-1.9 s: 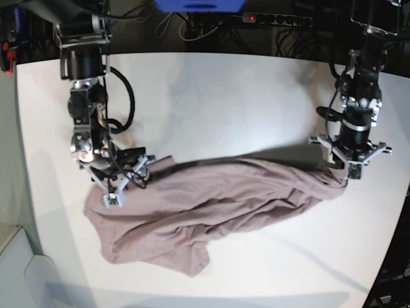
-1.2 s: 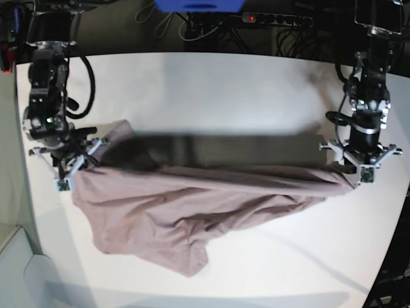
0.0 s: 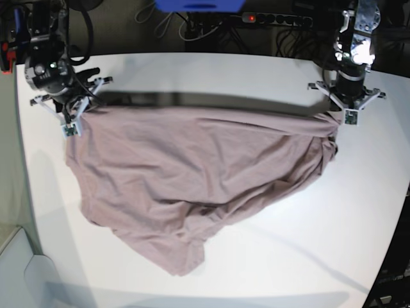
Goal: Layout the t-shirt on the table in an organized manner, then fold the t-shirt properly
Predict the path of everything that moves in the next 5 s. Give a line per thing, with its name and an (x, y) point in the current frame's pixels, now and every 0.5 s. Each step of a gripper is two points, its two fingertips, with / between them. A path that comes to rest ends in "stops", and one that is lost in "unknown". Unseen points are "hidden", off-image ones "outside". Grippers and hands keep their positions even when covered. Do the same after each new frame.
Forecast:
mauve t-shirt: (187, 173) (186, 171) (184, 168) (184, 168) (184, 168) (184, 168) (186, 168) (199, 169) (200, 170) (194, 160) (192, 158)
robot's left gripper: (341, 119)/(339, 119) (352, 115)/(339, 116) (366, 120)/(330, 123) (383, 123)/(345, 127) (358, 152)/(322, 159) (348, 143)/(315, 150) (332, 146)/(330, 146) (363, 191)/(362, 191) (359, 205)/(358, 205) (349, 188)/(347, 190) (353, 180)/(345, 188)
robot's right gripper: (85, 108)/(83, 109) (82, 103)/(69, 105) (70, 128)/(48, 130) (134, 123)/(113, 129) (137, 120)/(117, 125) (135, 120)/(115, 125) (135, 119)/(115, 124) (135, 123)/(115, 128) (130, 131)/(116, 134) (127, 102)/(118, 105) (120, 114)/(111, 117)

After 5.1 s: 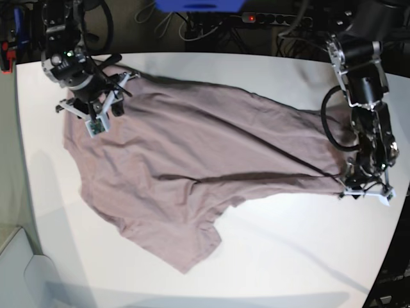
mauve t-shirt: (192, 158) (192, 158) (192, 158) (194, 157) (197, 156) (199, 155) (199, 155) (199, 155) (194, 156) (177, 145) (180, 144)
robot's left gripper: (359, 182)/(349, 192) (354, 146)/(329, 162) (344, 143)/(340, 147) (349, 143)/(349, 143) (324, 75)/(324, 75) (329, 51)/(317, 57) (346, 103)/(336, 112) (329, 132)/(329, 132) (356, 135)/(356, 135) (368, 149)/(368, 149) (311, 149)/(311, 149)
robot's right gripper: (122, 113)/(110, 118) (131, 116)/(116, 122) (133, 112)/(119, 118) (133, 113)/(118, 118) (133, 112)/(118, 118) (133, 124)/(118, 131) (156, 143)/(140, 153) (146, 147)/(146, 147) (123, 170)/(123, 170) (119, 170)/(119, 171) (145, 177)/(144, 177)

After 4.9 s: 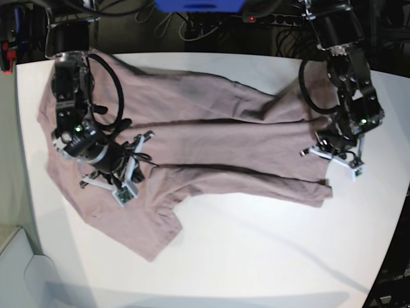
mauve t-shirt: (177, 145) (192, 139) (202, 135) (202, 135) (202, 135) (202, 135) (203, 135) (207, 136) stops
robot's left gripper: (317, 150)/(317, 150) (342, 130)/(342, 130) (348, 148)/(348, 148) (403, 136)/(391, 144) (388, 159)/(370, 170) (372, 162)/(355, 169) (365, 166)/(360, 168) (374, 190)/(373, 191) (364, 208)/(362, 209) (373, 200)/(355, 209) (333, 159)/(328, 161)
robot's right gripper: (141, 178)/(141, 179) (165, 167)/(165, 167) (202, 130)/(202, 131) (198, 122)/(198, 123) (198, 122)/(198, 123) (197, 121)/(196, 121) (197, 119)/(196, 120) (197, 116)/(196, 117) (195, 113)/(195, 113) (179, 115)/(179, 115) (168, 199)/(167, 199)

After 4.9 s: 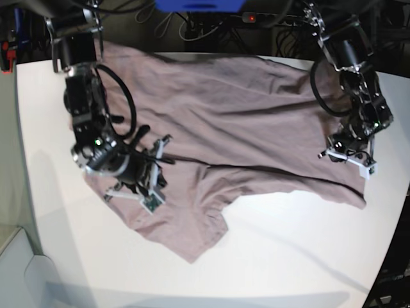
mauve t-shirt: (209, 137) (209, 137) (209, 140) (211, 142) (213, 144) (214, 145) (214, 146) (215, 146) (211, 157) (207, 166) (206, 167)
robot's left gripper: (335, 158)/(330, 160) (334, 158)/(332, 159) (340, 155)/(340, 155) (340, 153)/(340, 153) (349, 177)/(349, 177) (342, 178)/(342, 178) (344, 210)/(344, 210) (344, 167)/(344, 167) (332, 155)/(331, 156) (312, 199)/(312, 199) (322, 189)/(322, 189)
robot's right gripper: (164, 183)/(164, 183) (168, 223)/(168, 223) (107, 211)/(107, 211) (89, 209)/(89, 209) (97, 223)/(97, 223) (106, 169)/(106, 169) (104, 145)/(104, 145) (105, 145)/(104, 145) (98, 174)/(98, 174) (83, 183)/(82, 183) (88, 113)/(88, 113)

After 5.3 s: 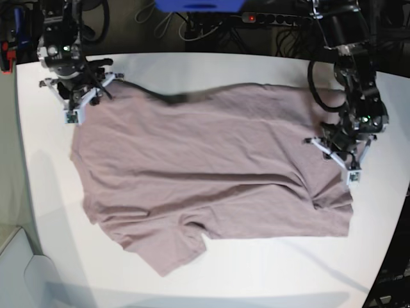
mauve t-shirt: (206, 167) (206, 167) (206, 167) (213, 171) (219, 174) (224, 176) (224, 176) (224, 176) (223, 171) (222, 164) (219, 162)
robot's left gripper: (325, 154)/(325, 154) (324, 147)/(324, 147) (325, 146)/(324, 146) (329, 139)/(329, 139) (329, 125)/(329, 125) (329, 124)/(329, 124) (329, 124)/(329, 124) (329, 124)/(329, 124) (330, 126)/(330, 126) stops
robot's right gripper: (102, 102)/(90, 102) (119, 86)/(101, 88) (110, 88)/(108, 89) (123, 170)/(121, 171) (136, 188)/(127, 190) (143, 159)/(123, 164) (161, 147)/(140, 153) (168, 147)/(147, 152) (171, 149)/(170, 149) (204, 79)/(203, 80) (205, 58)/(187, 69)

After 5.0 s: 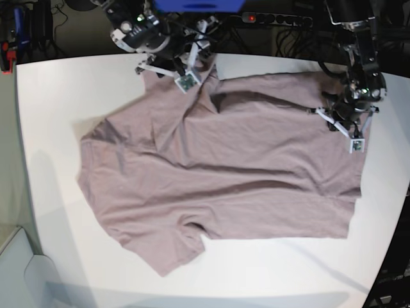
mauve t-shirt: (219, 162) (219, 162) (219, 162) (218, 160) (215, 155) (211, 150) (208, 146) (209, 147) (209, 148) stops
robot's left gripper: (330, 128)/(330, 128) (330, 128)/(330, 128) (330, 129)/(330, 129) (329, 129)/(329, 130) (330, 143)/(330, 143) (331, 148)/(331, 148) (331, 149)/(331, 149) (322, 144)/(322, 144) (329, 160)/(329, 160) (329, 164)/(329, 164) (338, 136)/(338, 136)
robot's right gripper: (205, 58)/(187, 69) (155, 98)/(136, 104) (162, 84)/(144, 90) (144, 88)/(144, 89) (128, 52)/(127, 52) (118, 35)/(118, 35) (114, 22)/(114, 22) (115, 25)/(101, 23) (83, 81)/(70, 79) (110, 126)/(109, 126) (104, 165)/(103, 165)

